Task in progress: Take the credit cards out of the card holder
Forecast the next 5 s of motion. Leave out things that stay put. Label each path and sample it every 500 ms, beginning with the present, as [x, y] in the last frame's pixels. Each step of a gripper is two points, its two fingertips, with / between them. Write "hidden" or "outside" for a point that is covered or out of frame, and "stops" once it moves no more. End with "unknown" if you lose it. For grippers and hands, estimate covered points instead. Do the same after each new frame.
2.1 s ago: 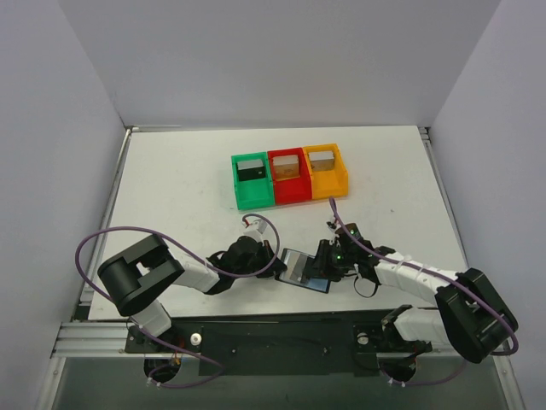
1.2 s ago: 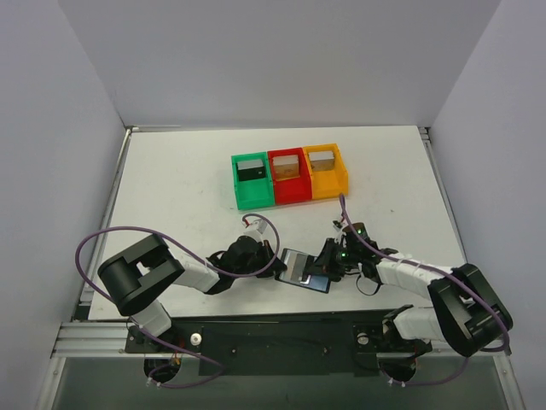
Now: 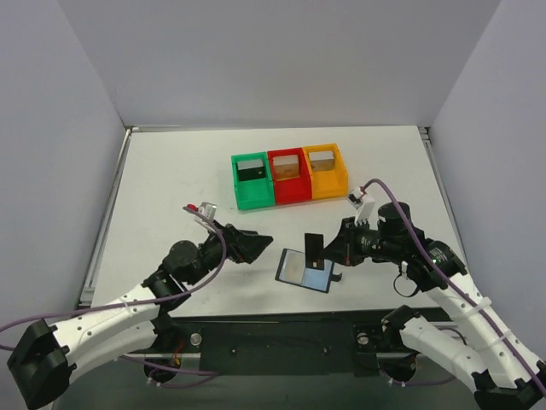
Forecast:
black credit card: [314, 251] [294, 281] [292, 283] [292, 280] [287, 260] [285, 249] [285, 244] [290, 256] [299, 272] [300, 280] [299, 281]
robot's left gripper: [257, 232]/[271, 236] [278, 249]/[276, 264] [288, 271]/[285, 282] [289, 280]/[289, 280] [281, 253]/[281, 253] [278, 243]/[278, 243] [278, 241]/[278, 241] [253, 213]/[254, 225] [289, 255]/[284, 271] [293, 266]/[291, 274] [294, 269]/[293, 276]
robot's right gripper: [320, 255]/[320, 255] [302, 282]/[302, 282] [298, 286]/[298, 286] [296, 286]/[300, 282] [298, 261]/[306, 257] [289, 251]/[292, 249] [288, 248]/[288, 248] [295, 257]/[295, 257] [304, 279]/[304, 279] stops

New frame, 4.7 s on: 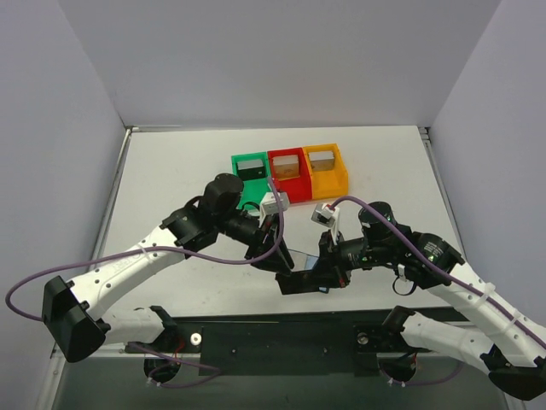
black credit card: [299, 282] [299, 281] [289, 258] [265, 207] [251, 185] [252, 181] [253, 177] stops
robot's left gripper: [294, 266]/[292, 273] [295, 273]/[294, 277] [291, 265]/[291, 265] [263, 206]/[263, 206] [252, 174]/[252, 174] [254, 173]/[254, 173] [251, 176]/[251, 176] [251, 179]/[251, 179] [252, 179]/[252, 179] [250, 176]/[250, 176] [251, 174]/[251, 174]
robot's right gripper: [304, 284]/[304, 284] [304, 283]/[304, 283] [304, 282]/[309, 273] [318, 270]/[327, 261] [321, 274]/[330, 266] [320, 273]/[328, 265] [319, 273]/[328, 265] [317, 271]/[325, 264] [317, 268]/[326, 261] stops

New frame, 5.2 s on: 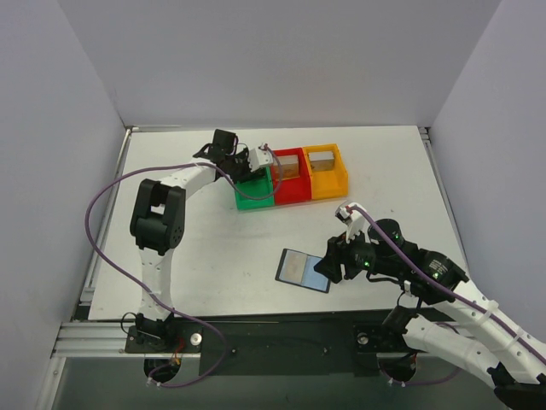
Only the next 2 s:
robot's left gripper: [250, 171]/[251, 175] [248, 169]/[249, 173] [245, 162]/[246, 167] [236, 130]/[244, 142] [187, 171]/[218, 168]
robot's right gripper: [315, 266]/[325, 260] [315, 266]/[325, 260] [315, 266]/[325, 260] [315, 266]/[324, 260] [326, 251]/[339, 246]

